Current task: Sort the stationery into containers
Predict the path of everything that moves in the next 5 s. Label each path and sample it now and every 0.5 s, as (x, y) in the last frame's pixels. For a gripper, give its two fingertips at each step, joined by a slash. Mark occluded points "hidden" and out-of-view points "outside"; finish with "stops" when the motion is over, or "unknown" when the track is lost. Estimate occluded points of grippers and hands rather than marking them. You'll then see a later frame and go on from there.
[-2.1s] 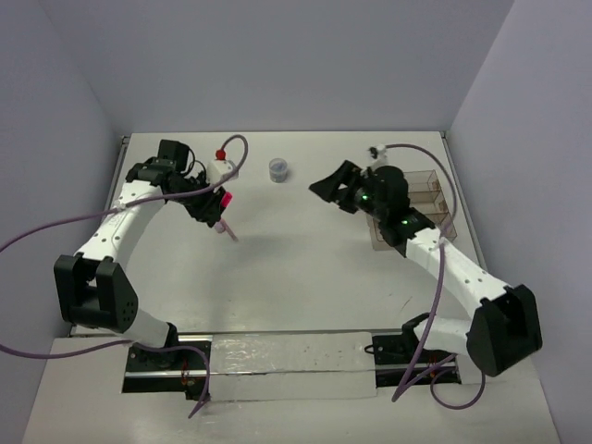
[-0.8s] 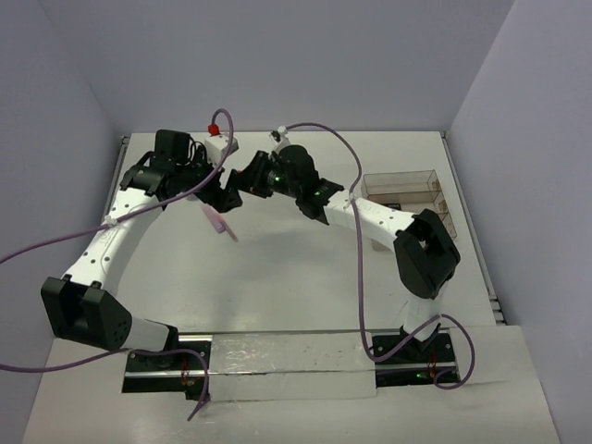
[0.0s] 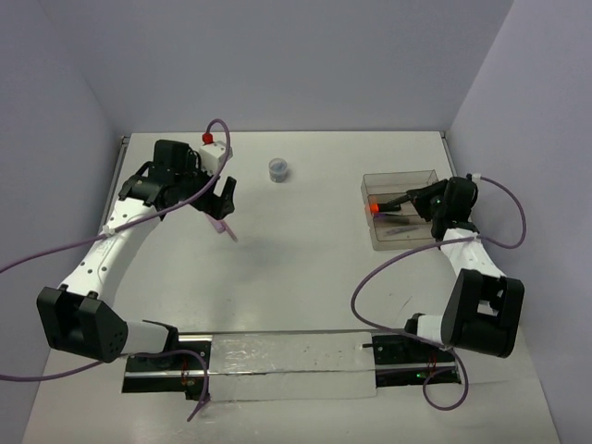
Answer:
black highlighter with pink cap: (401, 200) (396, 208) (398, 212) (399, 213) (399, 213) (399, 213) (399, 213) (399, 213) (399, 213) hidden (399, 213)
lilac highlighter: (213, 218) (213, 218) (213, 218) (214, 218) (209, 221) (198, 228) (196, 228) (194, 227) (193, 226) (195, 206) (201, 185)
robot's left gripper: (210, 193)/(234, 208) (202, 196)/(227, 211) (195, 210)/(220, 214) (199, 213)/(219, 209) (201, 214)/(216, 211) (194, 219)/(208, 216) (184, 219)/(200, 217) (185, 228)/(202, 229) (189, 225)/(193, 226) (193, 215)/(197, 216) (200, 188)/(204, 189)
robot's right gripper: (409, 192)/(411, 196) (400, 194)/(408, 212) (399, 173)/(413, 190) (388, 170)/(405, 184) (388, 172)/(405, 185) (386, 173)/(404, 186) (384, 176)/(401, 189) (383, 177)/(400, 190) (383, 179)/(400, 191) (354, 181)/(372, 191) (242, 176)/(258, 180)

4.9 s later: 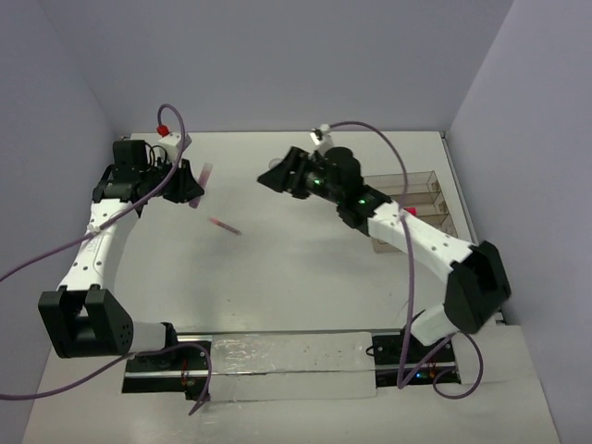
lilac highlighter: (201, 185) (203, 183) (204, 183) (269, 187) (385, 207) (398, 212) (399, 215) (400, 216) (400, 216) (400, 216) hidden
slim pink pen: (225, 226) (225, 226) (225, 226) (225, 226) (225, 226) (225, 226) (225, 226) (225, 226) (225, 226) (226, 223) (238, 211)
robot's left gripper: (199, 189)/(203, 190) (202, 185)/(206, 187) (203, 186)/(206, 188) (195, 184)/(217, 193) (195, 190)/(218, 197) (188, 201)/(211, 210) (193, 207)/(212, 222) (209, 198)/(213, 224) (213, 209)/(213, 228) (213, 224)/(213, 224) (224, 218)/(224, 218)
robot's right gripper: (258, 178)/(274, 182) (202, 176)/(217, 182) (201, 179)/(202, 180) (250, 182)/(252, 184) (404, 199)/(405, 202) (403, 204)/(407, 212) (403, 197)/(407, 209) (406, 173)/(414, 183) (403, 177)/(411, 187) (403, 180)/(412, 190) (365, 188)/(376, 194)

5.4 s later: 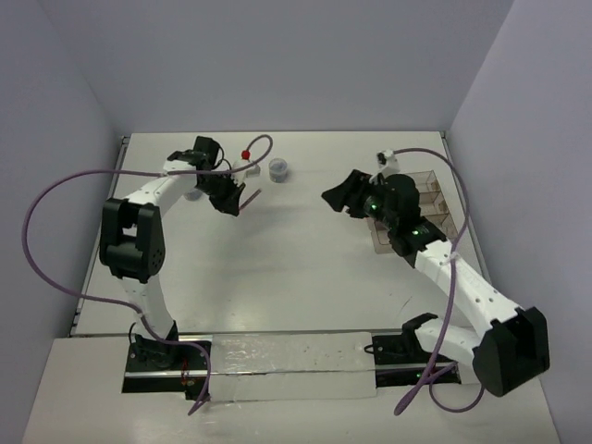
slim pink pen: (247, 202) (254, 167) (255, 171) (280, 175) (376, 196) (379, 194) (379, 198) stops
small clear pen cap: hidden (247, 187) (249, 195) (243, 220) (230, 236) (235, 221) stops
robot's left gripper: (238, 213)/(238, 213) (250, 185)/(250, 185) (252, 189)/(252, 189) (247, 182)/(259, 195) (234, 189)/(251, 202) (206, 210)/(227, 216) (218, 204)/(239, 210) (233, 204)/(244, 209) (232, 209)/(244, 214) (233, 217)/(237, 219) (234, 219)/(236, 220)
robot's right gripper: (323, 193)/(340, 197) (263, 179)/(278, 177) (247, 169)/(255, 168) (270, 170)/(271, 170) (373, 189)/(374, 191) (376, 187)/(377, 188) (375, 191)/(376, 193) stops

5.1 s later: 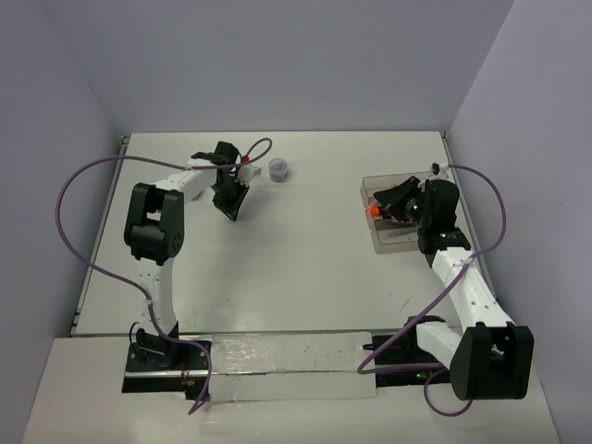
slim pink pen: (380, 201) (380, 203) (380, 205) (381, 205) (381, 205) (365, 192) (339, 169) (282, 175) (262, 175) stops
small clear pen cap: (237, 217) hidden hidden hidden hidden hidden (240, 197) (246, 206) stops
robot's left gripper: (234, 219)/(236, 220) (230, 228)/(231, 229) (225, 234)/(230, 243) (227, 233)/(231, 240) (231, 233)/(232, 234) (246, 212)/(247, 213) (239, 197)/(240, 199) (246, 210)/(247, 212) stops
robot's right gripper: (377, 194)/(378, 195) (376, 198)/(378, 199) (376, 198)/(378, 200) (377, 199)/(379, 200) (378, 199)/(380, 201) (377, 183)/(379, 184) (331, 161)/(333, 160) (267, 173)/(269, 170) (248, 174)/(250, 172) stops

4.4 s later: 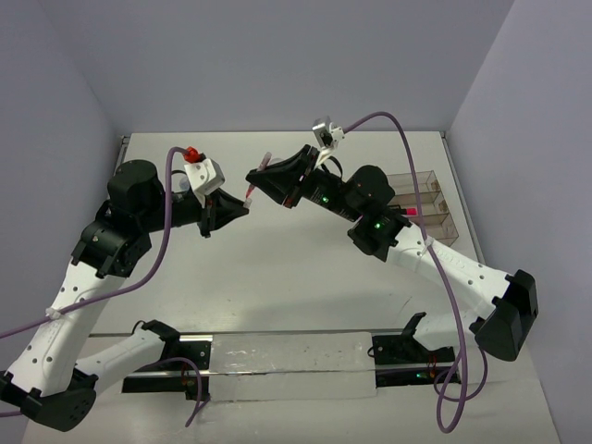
slim pink pen: (258, 175) (260, 176) (262, 176) (258, 176) (254, 176) (253, 174) (247, 170) (245, 176) (238, 174) (232, 173) (231, 182)
small clear pen cap: (247, 203) (247, 203) (247, 201) (246, 198) (244, 196) (244, 191) (238, 187) (235, 190) (229, 189) (223, 189) (222, 199)
robot's left gripper: (248, 206)/(249, 208) (248, 207)/(249, 209) (249, 203)/(250, 205) (248, 201)/(250, 203) (246, 198)/(247, 199) (245, 191)/(246, 193) (238, 186)/(239, 188) (235, 188)/(236, 190) (225, 191)/(227, 193) stops
robot's right gripper: (247, 173)/(248, 171) (250, 173)/(251, 171) (251, 173)/(253, 171) (250, 173)/(252, 171) (243, 174)/(245, 172) (243, 173)/(244, 171) (236, 171)/(238, 169) (234, 178)/(235, 176) (222, 179)/(223, 177) (218, 179)/(219, 177) (216, 180)/(218, 178)

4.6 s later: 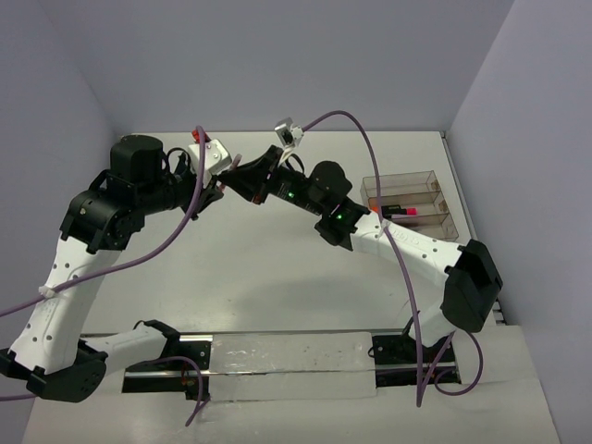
slim pink pen: (230, 173) (231, 184) (232, 194) (235, 202) (240, 205) (246, 223) (304, 210) (386, 206) (412, 226) (409, 232) (405, 234)
small clear pen cap: (222, 189) (222, 202) (223, 214) (225, 222) (231, 223) (239, 241) (293, 223) (371, 212) (398, 229) (394, 235) (390, 237)
robot's left gripper: (223, 190)/(224, 192) (224, 190)/(225, 192) (223, 216)/(225, 218) (231, 217)/(233, 217) (236, 215)/(238, 215) (242, 180)/(249, 186) (215, 160)/(228, 167) (210, 172)/(224, 178) (206, 179)/(219, 185) stops
robot's right gripper: (217, 179)/(218, 177) (217, 180)/(218, 178) (216, 205)/(217, 204) (227, 205)/(228, 205) (234, 204)/(235, 205) (233, 231)/(234, 232) (288, 205)/(289, 206) (405, 200)/(406, 203) (417, 226)/(417, 228) (415, 227)/(416, 229) (413, 220)/(415, 231)

